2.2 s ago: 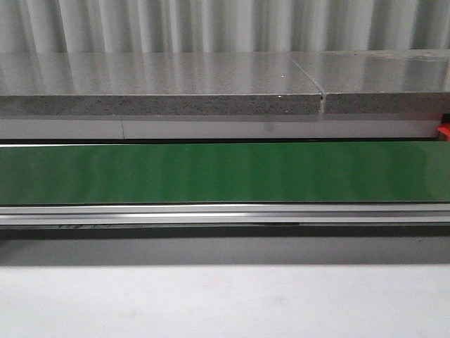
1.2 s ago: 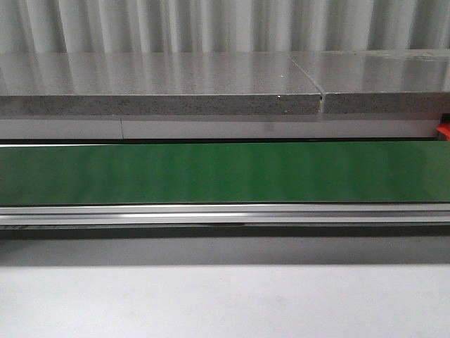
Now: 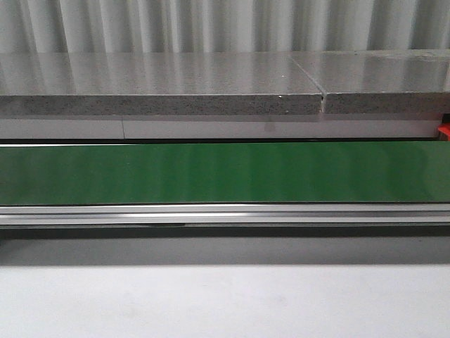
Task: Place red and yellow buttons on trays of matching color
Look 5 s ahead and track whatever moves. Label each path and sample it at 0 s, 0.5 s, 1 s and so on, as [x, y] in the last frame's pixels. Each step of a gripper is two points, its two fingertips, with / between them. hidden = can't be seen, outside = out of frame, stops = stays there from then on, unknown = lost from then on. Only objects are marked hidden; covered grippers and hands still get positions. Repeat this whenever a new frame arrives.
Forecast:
red push button: hidden [3, 176] [10, 163] [25, 155] [47, 154] [73, 154] [99, 154] [125, 153] [154, 153] [180, 153] [206, 152]

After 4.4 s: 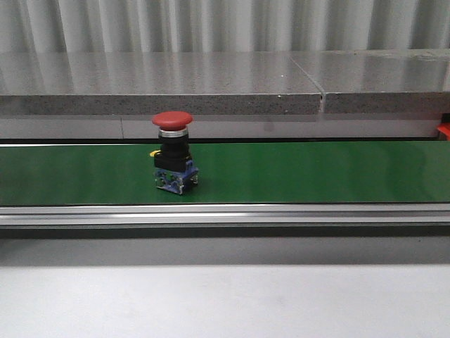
red push button: [174, 153] [200, 153] [227, 152] [253, 152] [278, 152] [304, 152] [333, 151] [362, 151] [388, 151] [414, 151] [437, 150]
yellow push button: hidden hidden hidden hidden [2, 168] [8, 149] [27, 146] [52, 146] [76, 146] [101, 146] [125, 145]
robot's right gripper: outside outside outside outside outside outside outside outside outside outside [444, 135]/outside

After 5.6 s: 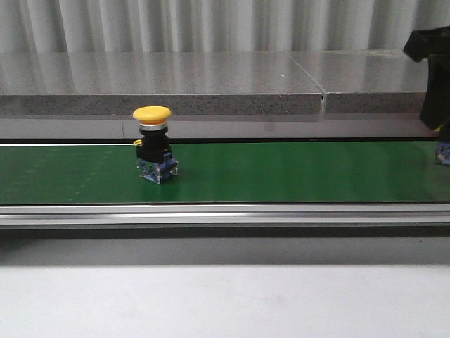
yellow push button: [155, 144] [181, 144] [205, 144] [229, 144] [254, 144] [279, 144] [304, 144] [331, 143] [357, 143] [373, 143] hidden
robot's right gripper: [446, 126]/outside outside outside outside outside outside outside [397, 112]/[437, 111] [365, 126]/[405, 125] [369, 140]/[390, 139] [424, 95]/[449, 96]

